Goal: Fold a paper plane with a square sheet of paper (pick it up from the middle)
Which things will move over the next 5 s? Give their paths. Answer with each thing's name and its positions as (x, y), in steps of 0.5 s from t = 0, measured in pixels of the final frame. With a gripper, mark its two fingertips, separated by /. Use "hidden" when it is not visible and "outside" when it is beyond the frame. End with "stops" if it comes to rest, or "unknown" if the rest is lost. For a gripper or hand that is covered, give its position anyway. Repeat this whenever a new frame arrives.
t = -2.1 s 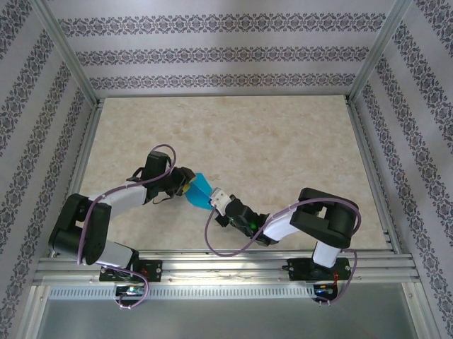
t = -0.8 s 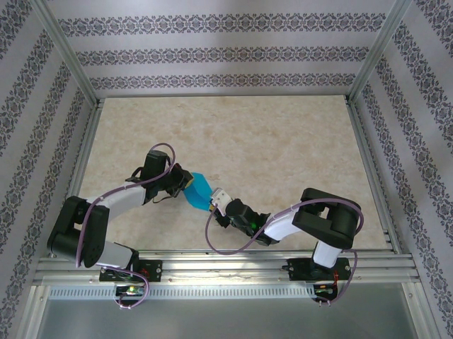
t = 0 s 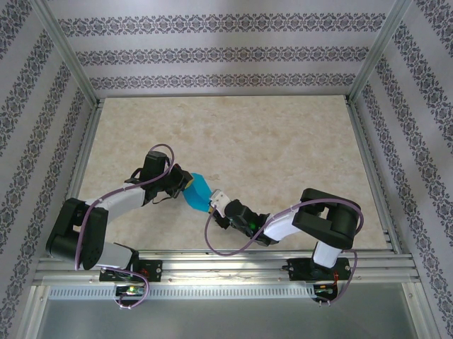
robot's left gripper: (193, 180)/(193, 179) (193, 180)/(193, 179) (193, 180)/(193, 179) (193, 180)/(193, 179) (193, 180)/(193, 179) (188, 185)/(193, 178) (187, 187)/(193, 178) (190, 186)/(192, 183) (191, 185)/(192, 184) stops

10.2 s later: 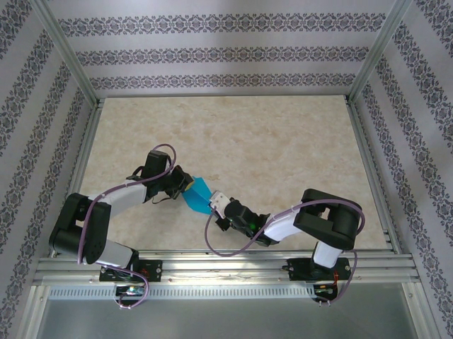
robot's left gripper: (193, 182)/(193, 182) (188, 183)/(193, 176) (183, 180)/(189, 174) (176, 176)/(187, 168) (160, 174)/(180, 165) (176, 174)/(188, 168) (190, 181)/(196, 177) (191, 179)/(201, 169) (191, 182)/(200, 172) (194, 179)/(196, 178) (194, 181)/(195, 181)

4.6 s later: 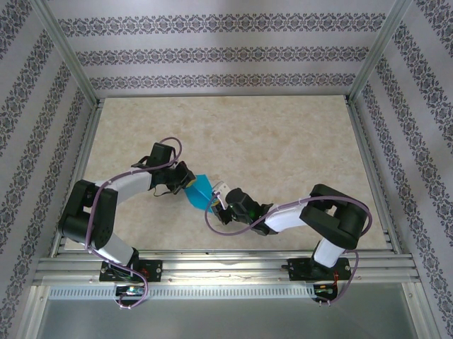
robot's left gripper: (195, 180)/(195, 180) (194, 181)/(195, 180) (191, 183)/(196, 176) (182, 181)/(189, 174) (184, 182)/(189, 178) (188, 182)/(190, 180) (189, 181)/(191, 179) (186, 178)/(190, 175) (165, 171)/(183, 163) (180, 180)/(190, 176) (189, 185)/(193, 183)
robot's right gripper: (213, 205)/(215, 204) (215, 206)/(217, 203) (216, 204)/(216, 204) (209, 205)/(209, 205) (203, 202)/(203, 202) stops

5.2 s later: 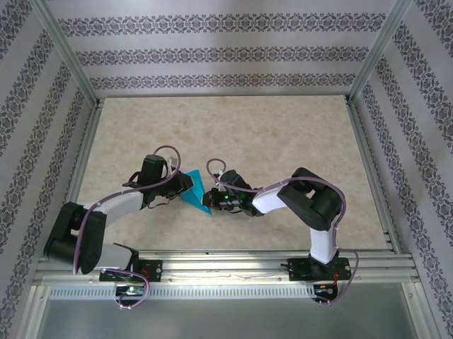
robot's right gripper: (202, 202)/(202, 202) (203, 201)/(203, 201) (203, 201)/(203, 201) (204, 201)/(204, 201) (204, 201)/(204, 201) (205, 201)/(206, 202) (207, 205)/(209, 206) (209, 208)/(211, 208) (210, 209)/(210, 209) (211, 210)/(214, 210) (200, 198)/(200, 198)

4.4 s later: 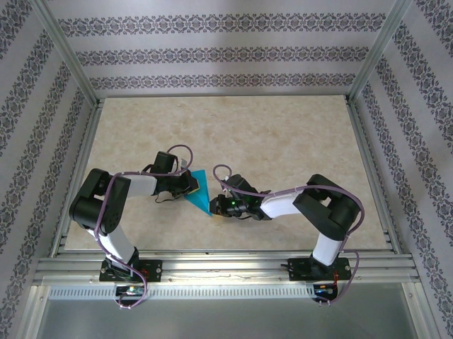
robot's left gripper: (198, 188)/(199, 187) (198, 188)/(199, 187) (198, 188)/(199, 187) (198, 188)/(199, 187) (199, 188)/(199, 188) (199, 189)/(199, 189) (199, 189)/(199, 189) (198, 190)/(198, 190) (197, 190)/(198, 190) (197, 188)/(197, 188) (201, 198)/(201, 198)
robot's right gripper: (210, 209)/(212, 210) (204, 199)/(204, 199) (199, 204)/(199, 204) (201, 206)/(202, 206) (204, 208)/(204, 208) (209, 218)/(209, 218) (207, 209)/(207, 209) (200, 201)/(200, 201) (202, 205)/(202, 205) stops

